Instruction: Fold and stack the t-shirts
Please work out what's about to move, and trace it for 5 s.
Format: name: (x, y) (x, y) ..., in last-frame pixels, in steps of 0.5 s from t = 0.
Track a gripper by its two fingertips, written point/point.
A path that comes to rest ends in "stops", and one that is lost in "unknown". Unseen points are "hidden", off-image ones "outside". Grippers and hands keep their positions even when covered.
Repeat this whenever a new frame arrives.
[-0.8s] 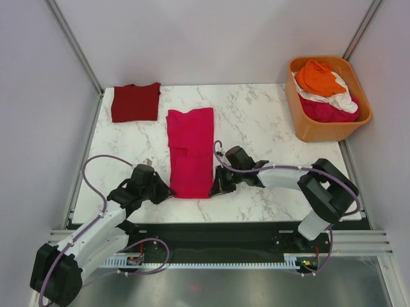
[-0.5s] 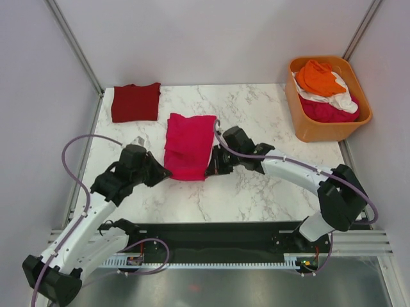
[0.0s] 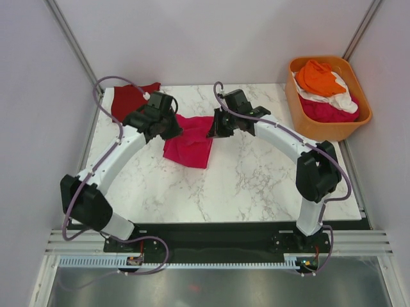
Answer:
bright pink t-shirt: (189, 141) (189, 139) (190, 134) (190, 134) (190, 134) (190, 134) (190, 134) (193, 135) (192, 128) (178, 113) (149, 102)
robot's left gripper: (181, 133)/(181, 133) (183, 114)/(183, 114) (175, 109)/(190, 100) (165, 112)/(181, 102) (164, 133)/(180, 124) (162, 123)/(179, 116) (167, 125)/(180, 117) (174, 127)/(184, 120) (186, 129)/(186, 129) (170, 92)/(170, 92) (141, 81)/(141, 81)
robot's right gripper: (208, 137)/(208, 137) (208, 128)/(208, 128) (214, 103)/(228, 111) (197, 110)/(197, 110) (213, 116)/(213, 116) (213, 118)/(213, 118) (219, 114)/(219, 114) (220, 121)/(220, 121) (221, 124)/(221, 124) stops

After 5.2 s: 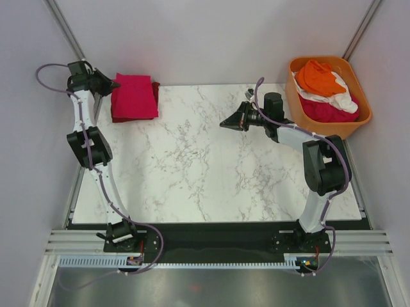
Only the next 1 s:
robot's left gripper: (121, 85)/(121, 85) (115, 96)/(123, 83) (91, 121)/(101, 104)
robot's right gripper: (221, 125)/(221, 125) (222, 126)/(222, 126) (212, 129)/(220, 131)

